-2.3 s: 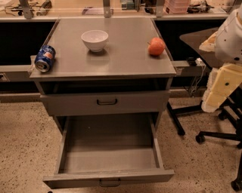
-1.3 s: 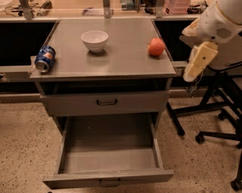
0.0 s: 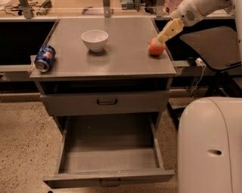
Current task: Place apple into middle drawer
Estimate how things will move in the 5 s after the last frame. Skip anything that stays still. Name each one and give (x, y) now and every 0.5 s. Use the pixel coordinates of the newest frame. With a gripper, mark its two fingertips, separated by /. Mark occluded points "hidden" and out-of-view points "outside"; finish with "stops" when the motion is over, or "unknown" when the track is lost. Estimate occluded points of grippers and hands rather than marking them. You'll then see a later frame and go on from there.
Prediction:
red apple: (157, 47) (157, 47) (157, 47) (157, 46) (155, 48) (152, 51) (153, 53) (152, 51) (149, 51) (145, 50) (141, 44)
robot gripper: (157, 44)/(171, 15) (154, 48)/(166, 17) (155, 56)/(163, 26) (154, 58)/(159, 34) (152, 59)/(157, 37) (151, 59)/(154, 37) (152, 62)/(156, 31) (150, 63)/(151, 38) (147, 62)/(146, 42) (144, 59)/(141, 42) (140, 54)/(135, 35)

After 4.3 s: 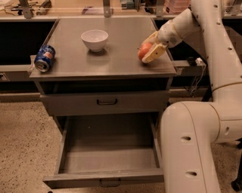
red apple: (147, 52) (142, 46) (138, 39) (129, 39) (121, 43) (113, 53) (112, 75) (119, 97) (133, 108) (127, 122) (123, 127)
robot gripper: (145, 61)/(143, 45) (141, 56)/(137, 38) (137, 50)/(132, 30) (132, 51)/(122, 29) (128, 56)/(110, 32) (122, 67)/(99, 46) (125, 85)/(98, 75) (133, 102)/(106, 104) (146, 110)/(121, 116) (140, 125)/(115, 128) (135, 131)/(111, 131)

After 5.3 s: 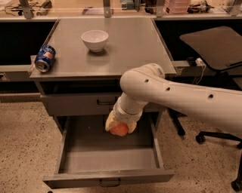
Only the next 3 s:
red apple: (119, 127) (118, 134) (118, 141) (118, 146) (118, 148) stops
robot gripper: (130, 132)/(107, 129) (129, 138)/(108, 136) (127, 144)/(108, 143) (126, 148)/(109, 148) (127, 150)/(110, 149) stops

